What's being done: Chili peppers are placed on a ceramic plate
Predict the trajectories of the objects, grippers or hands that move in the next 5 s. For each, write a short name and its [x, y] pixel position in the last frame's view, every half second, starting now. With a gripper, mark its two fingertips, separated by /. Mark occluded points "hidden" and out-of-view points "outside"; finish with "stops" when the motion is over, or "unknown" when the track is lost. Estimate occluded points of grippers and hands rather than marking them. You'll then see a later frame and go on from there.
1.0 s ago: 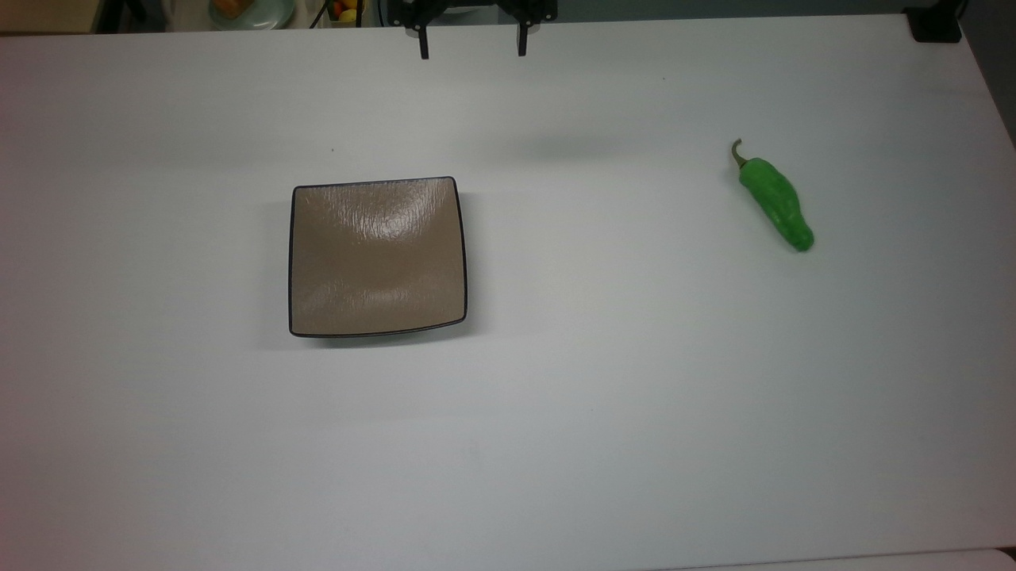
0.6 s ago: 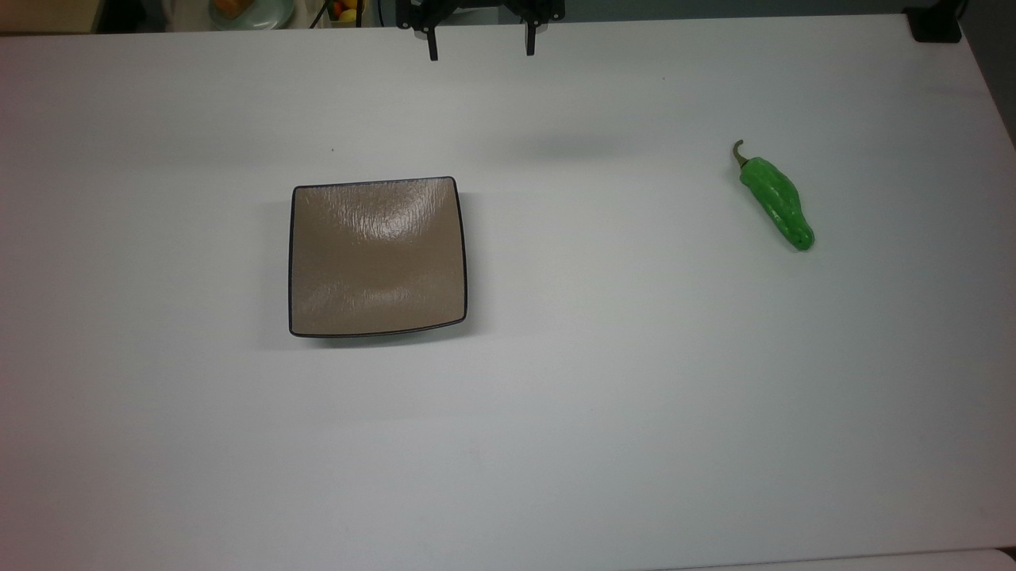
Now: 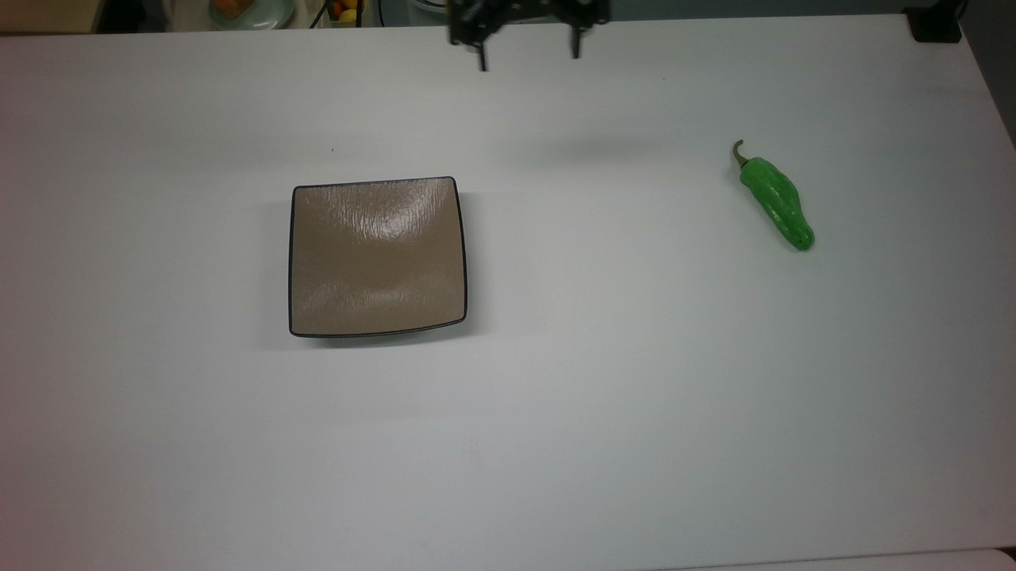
green chili pepper: [775, 198] [775, 198] [775, 198] [775, 198] [775, 198] [774, 199] [774, 201] [769, 183] [721, 118] [590, 91] [437, 105]
gripper: [492, 66]/[575, 55] [605, 85]/[679, 62] [674, 132]/[742, 106] [722, 161]/[785, 144] [738, 182]/[797, 165] [742, 195]/[793, 179] [754, 195]/[780, 186] [767, 188]/[795, 179] [722, 108]/[757, 100] [571, 75]/[611, 67] [408, 89]/[449, 85]

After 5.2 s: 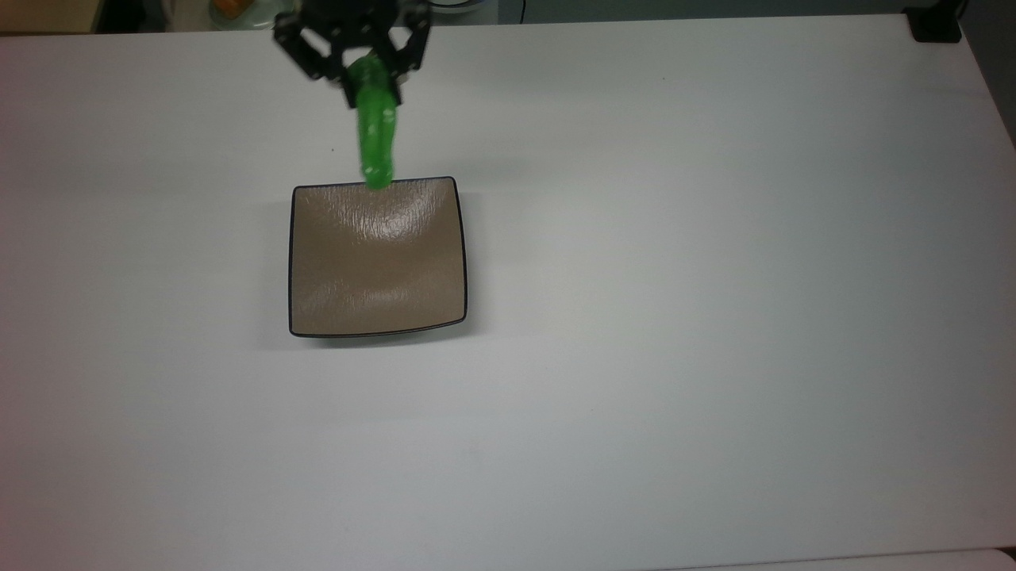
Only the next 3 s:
green chili pepper: [375, 116] [359, 202] [362, 253] [368, 272] stops
gripper: [356, 104]/[395, 101] [340, 187]/[376, 186] [346, 239]/[379, 238] [352, 251]/[385, 250] [357, 251]/[390, 250] [351, 250]/[397, 248] [336, 240]/[406, 242]

